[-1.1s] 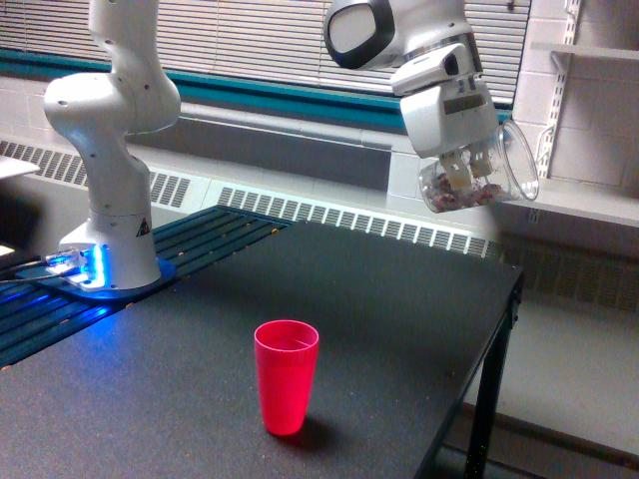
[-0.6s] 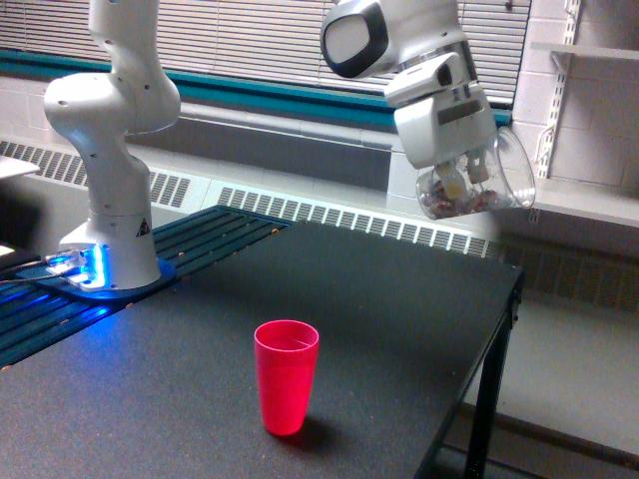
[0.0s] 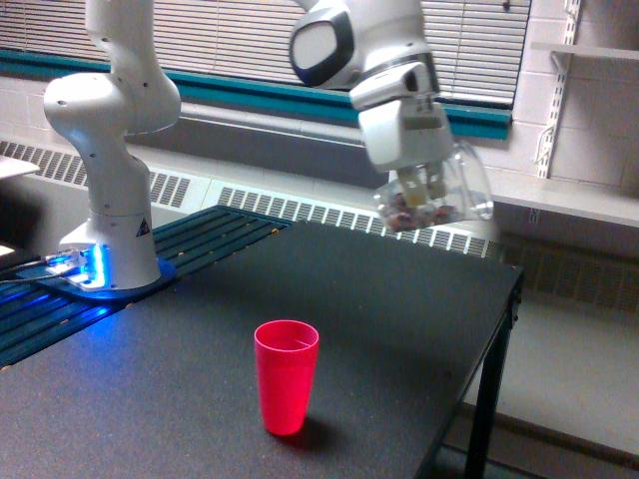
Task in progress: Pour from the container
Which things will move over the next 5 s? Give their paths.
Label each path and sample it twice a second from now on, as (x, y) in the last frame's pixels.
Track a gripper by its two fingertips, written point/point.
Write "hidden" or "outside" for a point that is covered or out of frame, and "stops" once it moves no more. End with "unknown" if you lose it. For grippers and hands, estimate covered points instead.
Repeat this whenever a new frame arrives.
clear plastic container: (435, 192) (364, 225) (306, 249) (266, 261) (232, 276) (218, 287) (211, 288) (225, 282) (235, 278) stops
red and white candies: (417, 216) (345, 248) (288, 270) (247, 279) (210, 291) (197, 298) (191, 299) (207, 293) (219, 289) (222, 289) (232, 295)
gripper: (429, 209)/(431, 208) (359, 238)/(362, 237) (300, 268)/(303, 268) (262, 270)/(266, 270) (229, 285)/(233, 285) (216, 295)/(219, 295) (206, 296)/(210, 296) (222, 289)/(225, 290) (236, 285)/(238, 286) stops

